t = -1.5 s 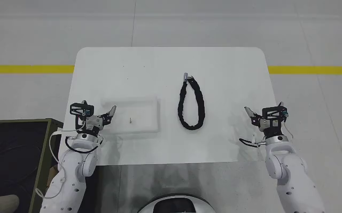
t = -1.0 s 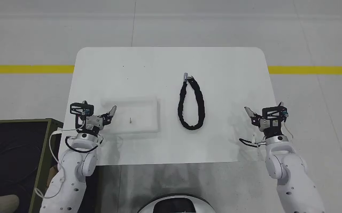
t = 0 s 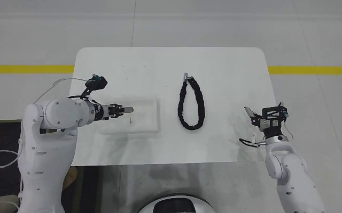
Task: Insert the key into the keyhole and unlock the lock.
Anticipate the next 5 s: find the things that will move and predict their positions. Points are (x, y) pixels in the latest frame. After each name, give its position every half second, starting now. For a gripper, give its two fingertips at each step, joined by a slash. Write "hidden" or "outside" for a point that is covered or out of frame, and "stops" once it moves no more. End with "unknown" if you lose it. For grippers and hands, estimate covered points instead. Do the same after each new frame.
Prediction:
small silver key: (130, 120) hidden hidden hidden (130, 120) (130, 120) (130, 120) (129, 119) (129, 112) (128, 104) (127, 97)
robot's left gripper: (106, 112)/(134, 109) (110, 112)/(138, 111) (123, 118)/(145, 120) (123, 118)/(136, 119) (125, 117)/(134, 118) (125, 118)/(130, 118) (125, 116)/(131, 116) (127, 116)/(130, 116) (127, 113)/(127, 113) (126, 100)/(126, 100) (123, 94)/(123, 94)

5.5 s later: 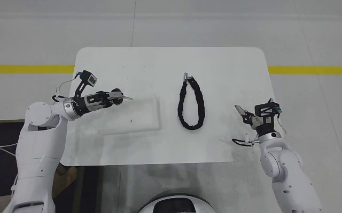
small silver key: (127, 97) (127, 97) (127, 97) (127, 97) (127, 97) (127, 97) (127, 97) (127, 97) (128, 96) (135, 93) (145, 93)
black chain lock with silver cylinder: (191, 103) (191, 103) (191, 103) (191, 103) (191, 103) (191, 103) (189, 101) (197, 108) (203, 116) (194, 112) (185, 109)
robot's left gripper: (123, 94)/(123, 94) (123, 94)/(123, 94) (123, 94)/(123, 94) (123, 94)/(123, 94) (123, 94)/(123, 94) (123, 94)/(123, 94) (123, 94)/(123, 94) (123, 94)/(123, 94) (123, 94)/(123, 94) (135, 90)/(135, 90) (142, 91)/(142, 91)
robot's right gripper: (235, 107)/(269, 100) (183, 93)/(212, 87) (180, 99)/(208, 96) (168, 88)/(197, 89) (171, 88)/(190, 88) (177, 87)/(188, 87) (178, 82)/(178, 82) (194, 89)/(194, 89) (206, 106)/(205, 105) (189, 98)/(188, 98) (182, 100)/(182, 100)

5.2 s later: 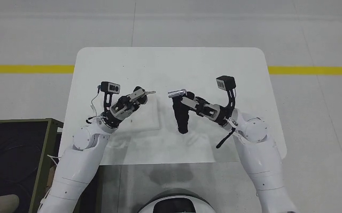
small silver key: (149, 93) (157, 96) (158, 95) (159, 94) (161, 95) (163, 97) (164, 100) (165, 100) (167, 101) (170, 103) (172, 100)
robot's left gripper: (145, 90)/(145, 90) (152, 93)/(152, 93) (154, 92)/(154, 92) (155, 91)/(155, 91) (157, 92)/(157, 92) (159, 95)/(159, 95) (160, 98)/(160, 98) (162, 98)/(162, 98) (164, 103)/(164, 104) (167, 103)/(167, 104) (168, 104)/(169, 104)

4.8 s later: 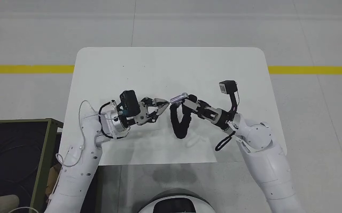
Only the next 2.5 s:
small silver key: (170, 103) (175, 97) (183, 92) (190, 94) (193, 95) (196, 94)
black chain lock with silver cylinder: (182, 114) (184, 112) (185, 112) (187, 113) (189, 113) (191, 113)
robot's left gripper: (169, 103)/(169, 103) (144, 86)/(152, 102) (107, 74)/(102, 85) (108, 74)/(105, 86) stops
robot's right gripper: (183, 102)/(183, 102) (190, 93)/(190, 93) (197, 90)/(197, 90) (199, 85)/(207, 91) (200, 85)/(208, 91) (202, 89)/(225, 89)

